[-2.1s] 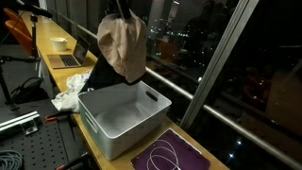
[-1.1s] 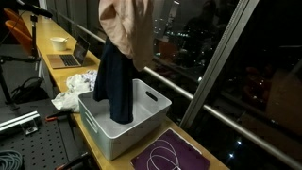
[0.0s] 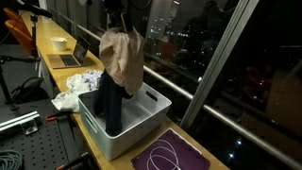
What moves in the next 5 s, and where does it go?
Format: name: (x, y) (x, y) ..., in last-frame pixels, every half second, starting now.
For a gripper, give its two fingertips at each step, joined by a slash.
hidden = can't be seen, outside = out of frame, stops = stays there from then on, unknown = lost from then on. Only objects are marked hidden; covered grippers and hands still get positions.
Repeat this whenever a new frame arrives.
peach garment: (123, 59) (124, 111) (124, 115) stops
navy garment: (111, 94) (107, 109) stops
gripper: (125, 44)/(124, 44) (124, 50)/(117, 52) (109, 46)/(99, 48) (96, 52)/(86, 52) (94, 66)/(84, 65) (92, 79)/(83, 77) (91, 90)/(82, 87) (90, 91)/(85, 89) (89, 90)/(88, 89) (89, 88)/(89, 88) (87, 83)/(87, 83)

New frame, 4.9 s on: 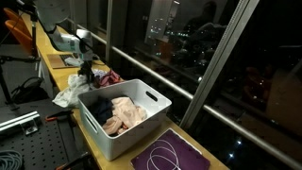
off-white towel: (73, 92) (74, 89) (76, 85) (78, 79) (82, 72) (89, 65) (95, 57) (101, 51) (106, 47) (110, 43) (112, 48)
lavender patterned garment: (94, 78) (94, 77) (93, 74) (94, 69) (97, 64) (105, 60) (112, 55) (119, 53) (125, 52) (131, 51) (133, 57)
gripper: (87, 84)/(87, 84) (88, 76)/(88, 76) (88, 71)/(88, 71) (89, 61)/(89, 61) (96, 47)/(96, 47) (104, 32)/(104, 32) (110, 26)/(110, 26) (113, 26)/(113, 26) (120, 18)/(120, 18) outside outside

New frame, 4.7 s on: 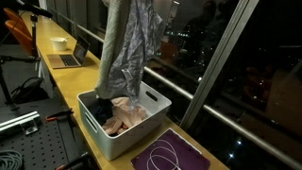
off-white towel: (112, 42) (113, 54) (113, 67) (108, 81) (110, 86) (110, 95) stops
lavender patterned garment: (134, 51) (133, 64) (131, 77) (127, 93) (128, 102) stops
gripper: outside (135, 3)/(135, 3) (130, 34)/(130, 34) (125, 50)/(122, 50) (127, 49)/(118, 49) (125, 54)/(115, 53) (119, 48)/(108, 49) (113, 47)/(102, 49) (114, 52)/(103, 53) (116, 64)/(104, 65) (110, 82)/(98, 83)

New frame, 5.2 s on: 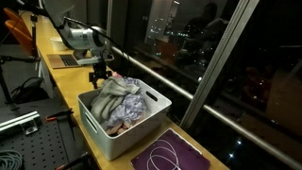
off-white towel: (110, 96) (110, 96) (110, 96) (111, 94) (112, 92) (114, 91) (112, 95) (112, 105) stops
gripper: (108, 88)/(97, 88) (108, 94)/(100, 95) (105, 93)/(104, 94) (113, 77)/(113, 77) (122, 64)/(122, 64) (125, 66)/(125, 66) (121, 72)/(119, 72) (120, 69)/(111, 70) (116, 56)/(104, 58) (116, 52)/(105, 54) (117, 64)/(106, 64)

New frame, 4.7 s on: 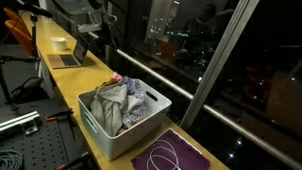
pink cloth: (114, 82) (114, 82) (114, 82) (114, 82) (114, 82) (112, 82) (106, 77) (108, 66) (113, 57) (116, 55) (119, 53)
brown plush toy: (108, 85) (108, 85) (108, 85) (106, 85) (105, 85) (102, 82) (99, 65) (104, 43) (110, 27) (115, 21) (117, 17)
gripper: (116, 55)/(105, 55) (118, 70)/(107, 69) (118, 85)/(108, 83) (114, 91)/(104, 89) (109, 92)/(104, 91) (103, 89)/(102, 89) (100, 71)/(99, 71) (105, 47)/(103, 47) (111, 32)/(110, 32) (115, 31)/(114, 31) (118, 27)/(116, 27)

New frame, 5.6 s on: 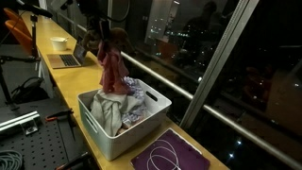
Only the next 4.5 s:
pink cloth: (113, 70) (109, 76) (106, 81) (109, 83) (111, 85) (111, 90) (109, 97) (108, 104) stops
brown plush toy: (107, 39) (104, 48) (100, 57) (109, 60) (116, 68) hidden hidden hidden hidden (119, 124)
gripper: (107, 48)/(105, 48) (100, 58)/(99, 58) (100, 67)/(98, 66) (110, 68)/(108, 67) (119, 76)/(115, 74) (124, 68)/(114, 65) (115, 51)/(103, 50) (106, 47)/(95, 46) (104, 66)/(93, 63) (101, 82)/(90, 78)

